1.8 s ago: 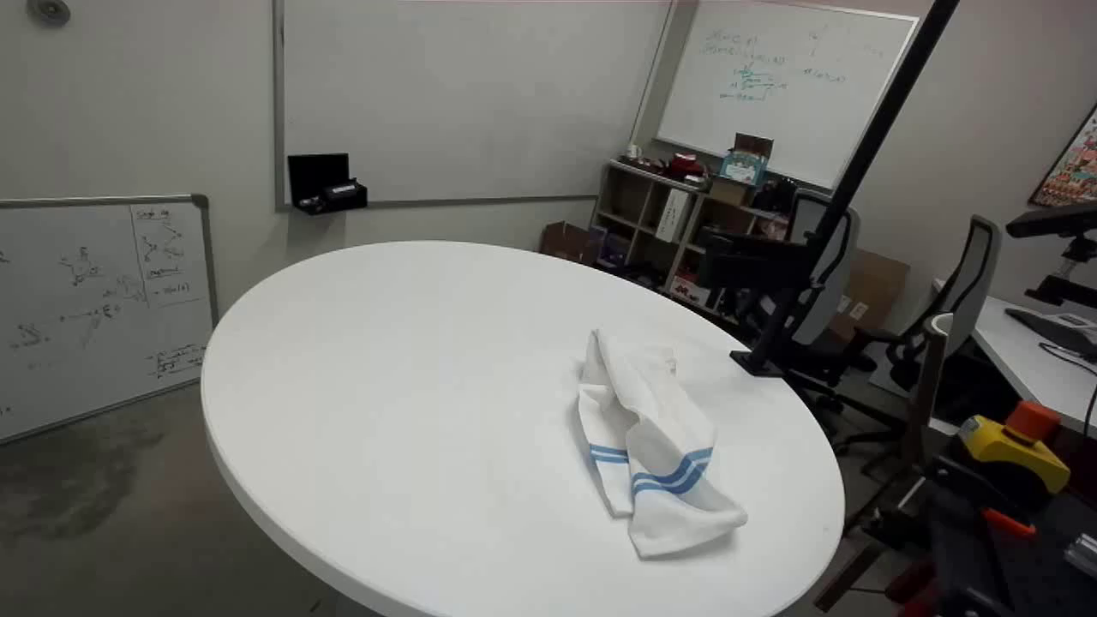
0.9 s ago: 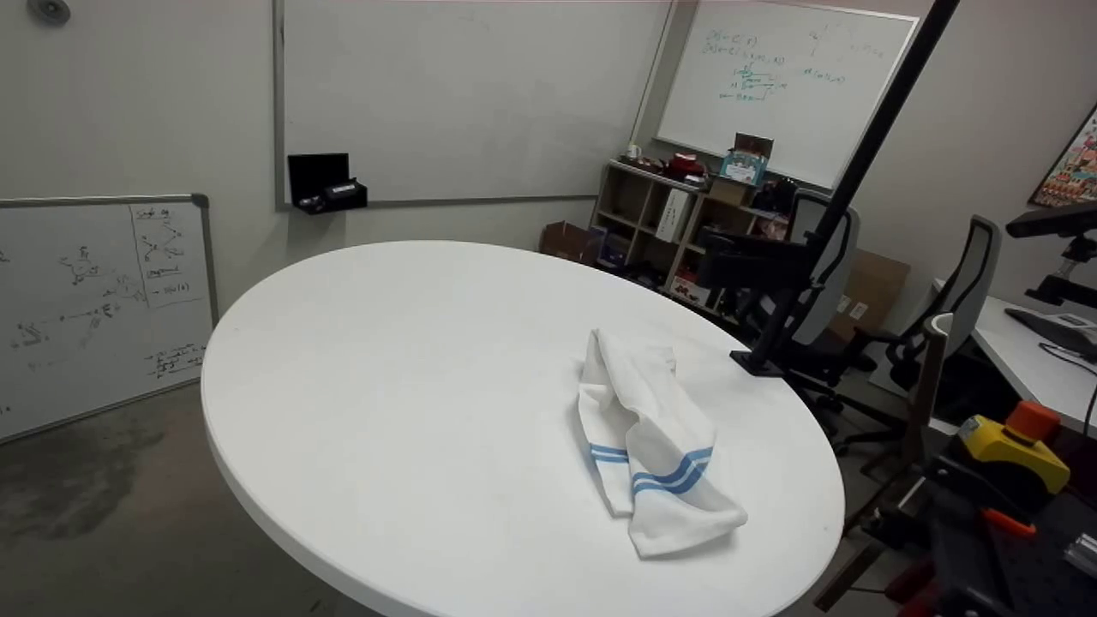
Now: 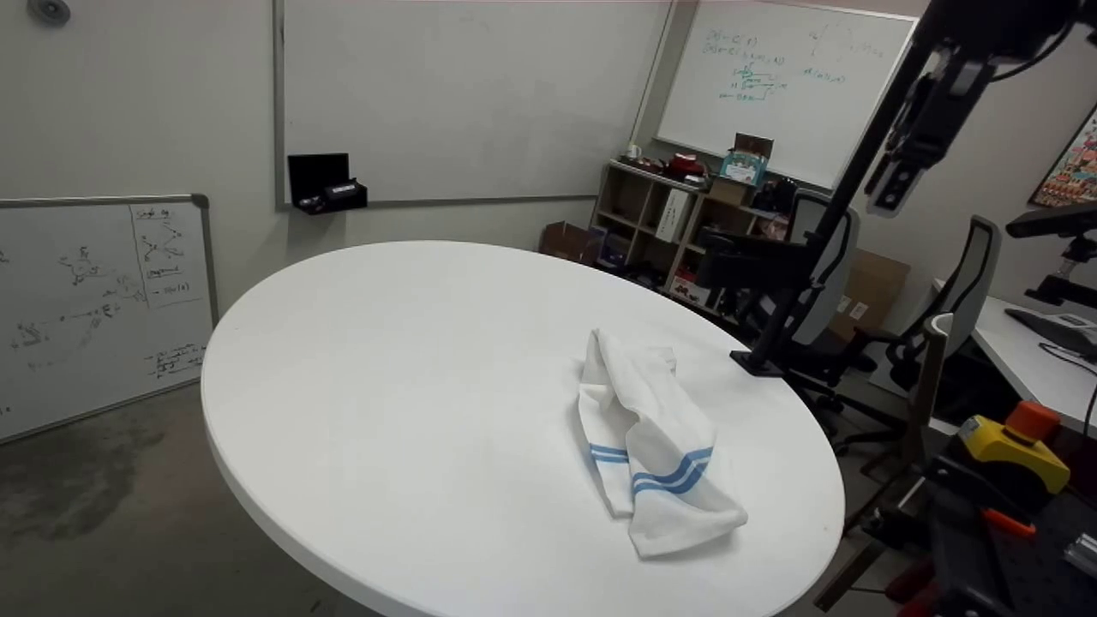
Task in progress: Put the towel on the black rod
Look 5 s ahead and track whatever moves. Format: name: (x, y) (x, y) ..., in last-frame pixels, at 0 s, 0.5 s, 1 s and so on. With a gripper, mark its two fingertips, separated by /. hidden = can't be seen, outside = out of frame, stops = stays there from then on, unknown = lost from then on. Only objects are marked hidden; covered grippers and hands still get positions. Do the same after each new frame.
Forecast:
gripper: (871, 195)/(874, 213) (762, 249)/(752, 279) (698, 288)/(668, 312) (682, 297)/(647, 321) (671, 304)/(638, 330) (670, 320)/(636, 350) (664, 344)/(627, 375) (650, 362)/(613, 396) (636, 386)/(599, 424) (635, 409)/(607, 439) (626, 417)/(619, 424)

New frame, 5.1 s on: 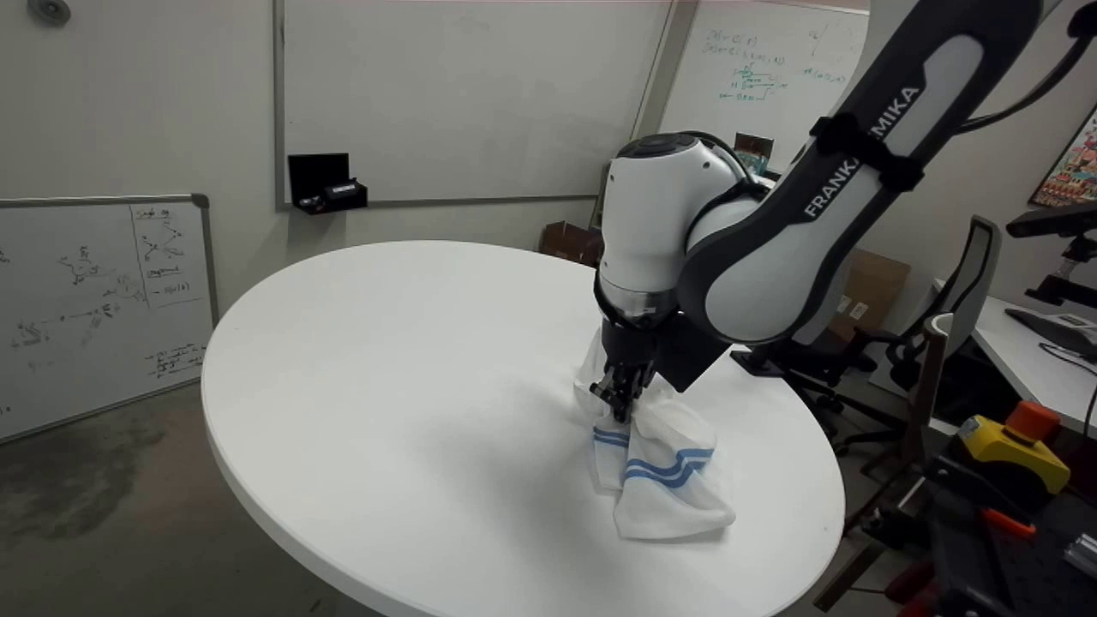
white towel with blue stripes: (650, 440) (639, 398) (628, 355) (651, 274) (701, 182) (769, 153) (812, 164) (807, 182) (797, 200) (770, 215) (748, 230)
gripper: (624, 417)/(620, 421) (615, 381)/(612, 383) (621, 314)/(618, 315) (661, 228)/(659, 229) (723, 128)/(720, 128) (795, 101)/(792, 102) (836, 120)/(833, 120) (834, 150)/(830, 151) (817, 154)/(814, 155) (786, 167)/(784, 168) (755, 195)/(752, 197)

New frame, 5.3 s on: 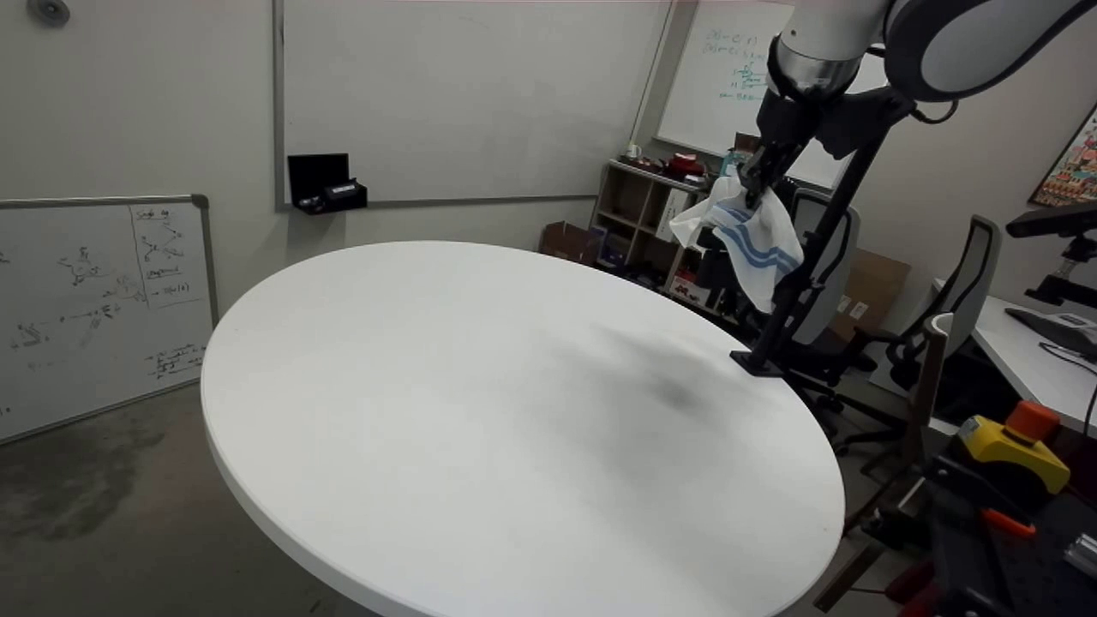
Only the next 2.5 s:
white towel with blue stripes: (742, 238) (739, 269) stops
gripper: (751, 204)/(747, 206) (758, 205)/(735, 221) (761, 195)/(725, 218) (725, 175)/(690, 187) (686, 176)/(666, 189) (667, 140)/(644, 154)

